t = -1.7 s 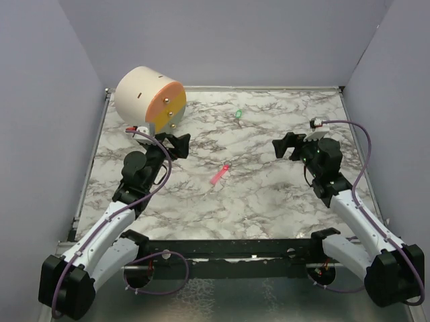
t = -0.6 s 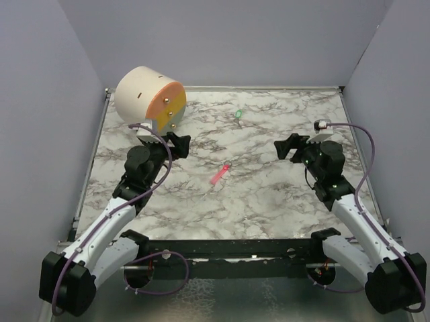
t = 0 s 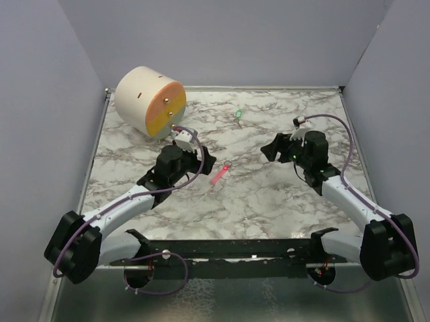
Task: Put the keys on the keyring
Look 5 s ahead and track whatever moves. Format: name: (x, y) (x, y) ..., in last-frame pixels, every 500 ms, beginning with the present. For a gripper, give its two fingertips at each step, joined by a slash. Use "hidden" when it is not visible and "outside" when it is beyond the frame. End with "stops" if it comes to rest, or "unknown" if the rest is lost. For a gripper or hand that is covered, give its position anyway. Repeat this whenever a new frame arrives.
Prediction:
keyring with pink strap: (221, 173) (221, 173) (221, 173) (221, 173) (221, 173) (221, 172) (221, 168) (222, 159) (223, 155) (225, 155) (228, 155)
robot's left gripper: (198, 153)/(216, 158) (207, 159)/(224, 165) (212, 165)/(226, 169) (209, 172)/(222, 177) (209, 177)/(220, 180) (212, 178)/(217, 180) (217, 165)/(218, 166) (220, 154)/(220, 154) (220, 153)/(220, 153) (223, 152)/(223, 152) (225, 152)/(225, 152)
robot's right gripper: (261, 148)/(274, 147) (260, 149)/(272, 147) (259, 149)/(271, 147) (259, 150)/(271, 149) (258, 151)/(270, 149) (258, 151)/(270, 149) (257, 151)/(268, 150) (255, 151)/(265, 149) (256, 149)/(265, 146) (252, 152)/(261, 149) (244, 159)/(252, 154)

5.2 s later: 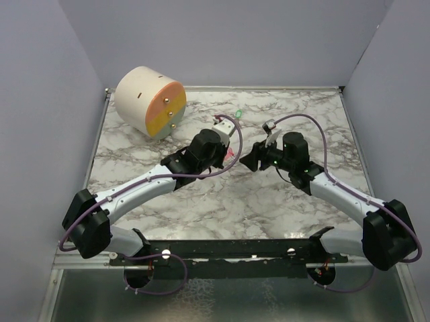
keyring with pink strap: (229, 156) (233, 158) (236, 161) (238, 161) (240, 157) (239, 148) (237, 142) stops
robot's left gripper: (226, 152)/(226, 152) (230, 156)/(230, 157) (236, 160)/(236, 160) (236, 162)/(236, 162) (225, 150)/(237, 158) (210, 150)/(223, 155) (225, 154)/(235, 159) (232, 156)/(240, 160) (232, 153)/(239, 156) (234, 153)/(239, 156) (237, 153)/(238, 154)
robot's right gripper: (241, 159)/(249, 154) (238, 160)/(246, 156) (236, 159)/(243, 156) (238, 158)/(240, 157) (239, 156)/(240, 155) (239, 148)/(239, 148) (237, 146)/(238, 146) (237, 148)/(238, 148) stops

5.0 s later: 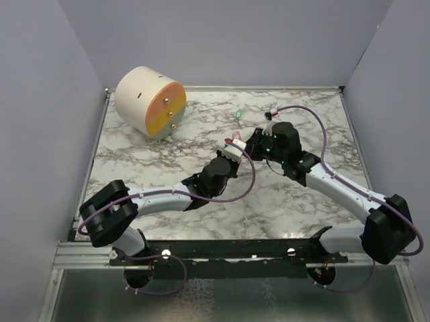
keyring with pink strap: (238, 144) (240, 144) (220, 134) (206, 131) (196, 130) (191, 131) (189, 131) (188, 131) (188, 132) (190, 132) (194, 130)
key with green tag: (239, 117) (239, 117) (239, 117) (239, 117) hidden hidden hidden (239, 117) (239, 118) (244, 135) (248, 150)
robot's left gripper: (237, 153)/(238, 154) (237, 153)/(237, 153) (229, 144)/(230, 144) (212, 138)/(212, 138) (201, 135)/(201, 135) (199, 137)/(200, 137) (197, 136)/(197, 136) (195, 135)/(196, 135) (194, 135)/(194, 135) (199, 137)/(199, 137) (204, 136)/(205, 136)
robot's right gripper: (236, 149)/(237, 149) (236, 149)/(238, 149) (238, 145)/(250, 145) (243, 145)/(258, 144) (237, 134)/(249, 134) (236, 108)/(242, 108) (234, 118)/(240, 119) (236, 118)/(239, 119) (238, 118)/(239, 118) (247, 133)/(247, 133) (250, 149)/(251, 149)

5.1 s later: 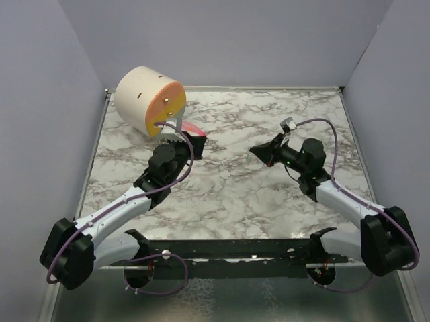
keyring with pink strap: (194, 130) (214, 135) (214, 137) (212, 137) (213, 141) (219, 143) (222, 144) (224, 144) (224, 144) stops
key with green tag: (249, 154) (249, 157) (244, 161) (236, 166) (236, 165) (234, 164) (234, 164) (234, 163) (234, 163) hidden hidden
robot's left gripper: (205, 136)/(205, 136) (224, 141)/(224, 141) (222, 142)/(223, 142) (222, 141)/(222, 141) (224, 144)/(225, 144) (230, 147)/(231, 147) (232, 148)/(233, 148) (233, 149)/(233, 149) (234, 149)/(234, 149) (236, 148)/(236, 148) (237, 148)/(237, 148)
robot's right gripper: (251, 148)/(251, 148) (251, 152)/(252, 152) (246, 156)/(247, 155) (240, 160)/(240, 160) (237, 160)/(237, 160) (236, 159)/(236, 159) (235, 159)/(236, 159) (235, 159)/(236, 159) (235, 158)/(236, 158) (236, 158)/(237, 158) (238, 156)/(238, 156)

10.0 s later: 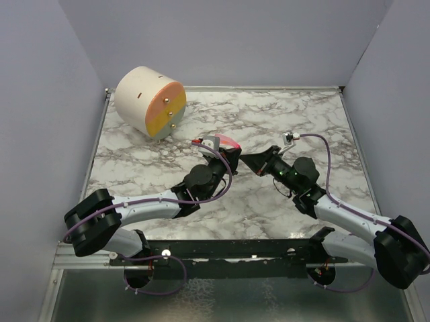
keyring with pink strap: (229, 143) (230, 144) (230, 144) (230, 144) (232, 144) (237, 142) (240, 138) (246, 134) (250, 132) (253, 129) hidden
robot's left gripper: (240, 148)/(240, 148) (241, 149)/(241, 149) (241, 149)/(241, 149) (241, 149)/(241, 149) (241, 150)/(241, 150) (244, 148)/(244, 148) (244, 141)/(244, 142) (247, 140)/(247, 140) (252, 139)/(252, 140) stops
robot's right gripper: (241, 156)/(241, 156) (241, 156)/(241, 155) (241, 156)/(241, 156) (240, 157)/(240, 157) (239, 157)/(240, 157) (243, 154)/(244, 154) (247, 151)/(247, 151) (248, 149)/(249, 149) (251, 150)/(252, 149) stops

